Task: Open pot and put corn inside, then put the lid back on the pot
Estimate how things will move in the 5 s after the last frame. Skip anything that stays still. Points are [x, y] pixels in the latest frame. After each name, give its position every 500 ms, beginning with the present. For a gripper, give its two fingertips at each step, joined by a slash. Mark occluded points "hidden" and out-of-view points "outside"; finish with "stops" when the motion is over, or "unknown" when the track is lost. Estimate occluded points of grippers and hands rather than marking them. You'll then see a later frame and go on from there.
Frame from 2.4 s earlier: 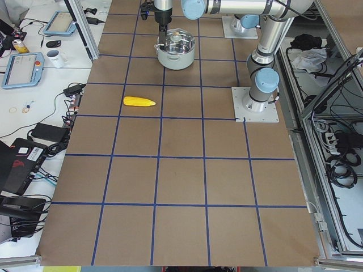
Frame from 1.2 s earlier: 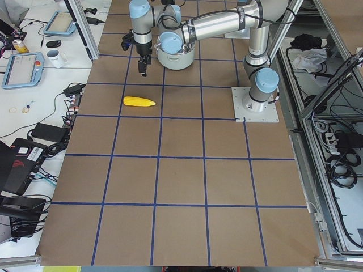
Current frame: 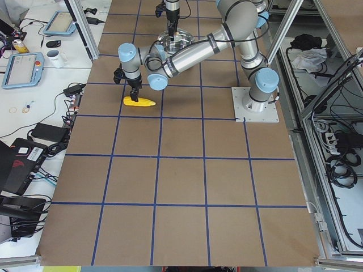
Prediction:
yellow corn cob: [139, 102] [139, 102] [139, 102] [138, 99] [139, 93] [147, 72] [156, 51] [164, 35] [173, 39] [178, 42] [178, 43]
left gripper: [135, 102]/[134, 95] [137, 107]/[135, 100] [137, 110]/[135, 102] [138, 105]/[136, 97] [139, 98]/[138, 91] [148, 77]/[147, 70] [156, 55]/[156, 49] [165, 39]/[164, 33] [174, 43]/[172, 37] [179, 46]/[177, 40] [180, 48]/[177, 41]

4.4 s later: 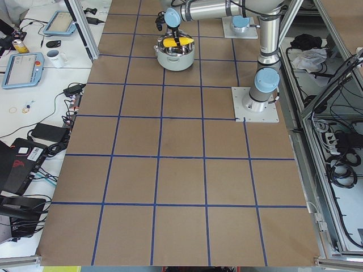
yellow corn cob: [178, 42] [178, 43] [178, 44] [176, 48] stops
glass pot lid: hidden hidden hidden hidden hidden hidden hidden hidden [174, 33] [175, 37] [176, 41]
left gripper: [179, 46]/[177, 40] [179, 47]/[177, 40] [180, 49]/[177, 41] [179, 46]/[177, 39] [175, 48]/[173, 41] [169, 52]/[167, 45] [163, 56]/[161, 49] [156, 64]/[155, 57] [155, 65]/[154, 58] [158, 58]/[158, 51] [162, 50]/[162, 43]
right gripper: outside outside outside outside outside outside outside outside [171, 29]/[172, 25] [172, 33]/[172, 29] [172, 37]/[173, 33]

